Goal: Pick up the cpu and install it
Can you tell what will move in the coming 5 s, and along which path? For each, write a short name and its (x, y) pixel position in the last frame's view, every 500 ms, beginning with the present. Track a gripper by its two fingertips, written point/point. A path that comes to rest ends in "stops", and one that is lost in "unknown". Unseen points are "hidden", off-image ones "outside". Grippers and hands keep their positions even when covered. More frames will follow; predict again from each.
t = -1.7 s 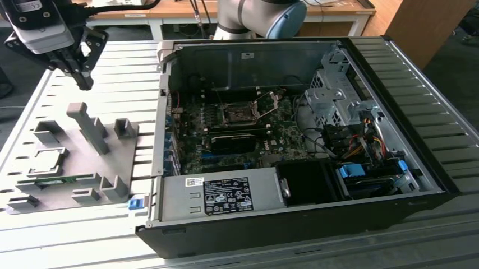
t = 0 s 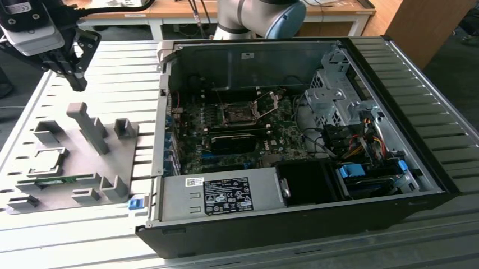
gripper: (87, 99)/(86, 99) (85, 99)/(85, 99) (83, 99)/(83, 99) (81, 100)/(81, 100) (79, 100)/(79, 100) (77, 101)/(77, 101) (73, 102)/(73, 102) (68, 103)/(68, 103) (65, 104)/(65, 104) (62, 104)/(62, 104) (59, 105)/(58, 105)

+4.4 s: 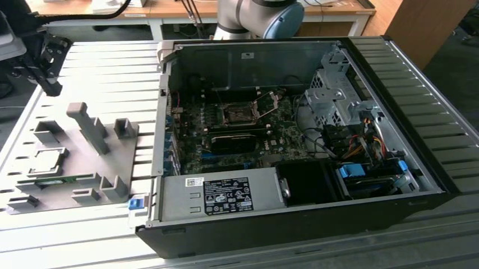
gripper: (63, 104)/(62, 104) (59, 105)/(59, 105) (56, 105)/(56, 105) (54, 106)/(53, 106) (51, 107)/(51, 107) (48, 107)/(48, 107) (45, 108)/(45, 108) (40, 110)/(40, 110) (36, 113)/(35, 113) (32, 116)/(31, 116) (28, 117)/(28, 117)

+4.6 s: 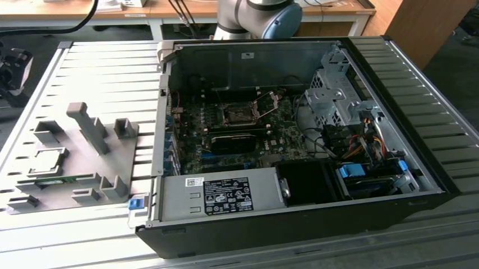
gripper: (31, 116)/(31, 116) (27, 117)/(27, 117) (23, 118)/(22, 118) (20, 118)/(20, 118) (20, 119)/(19, 119) (20, 120)/(20, 120) (21, 121)/(20, 121) (21, 123)/(21, 123) (22, 124)/(21, 124) (28, 125)/(19, 126) (35, 126)/(12, 127)

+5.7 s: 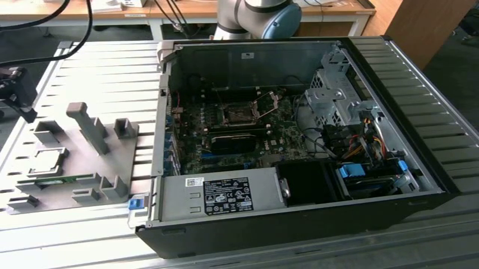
gripper: (40, 130)/(11, 130) (41, 131)/(12, 132) (43, 135)/(14, 136) (43, 139)/(15, 140) (42, 142)/(14, 143) (46, 144)/(14, 146) (49, 146)/(15, 148) (51, 149)/(18, 151) (53, 150)/(19, 152) (55, 153)/(22, 155) (58, 155)/(25, 157)

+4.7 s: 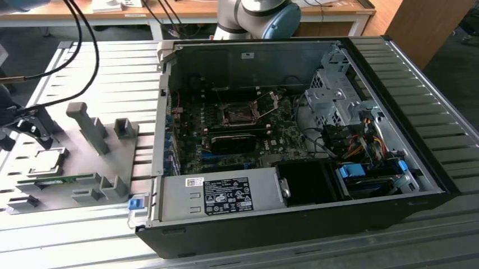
gripper: (56, 154)/(23, 156) (58, 156)/(26, 158) (59, 158)/(27, 160) (61, 160)/(29, 162) (63, 162)/(32, 164) (65, 163)/(34, 166) (66, 164)/(35, 167) (67, 165)/(37, 168) (68, 166)/(38, 169) stops

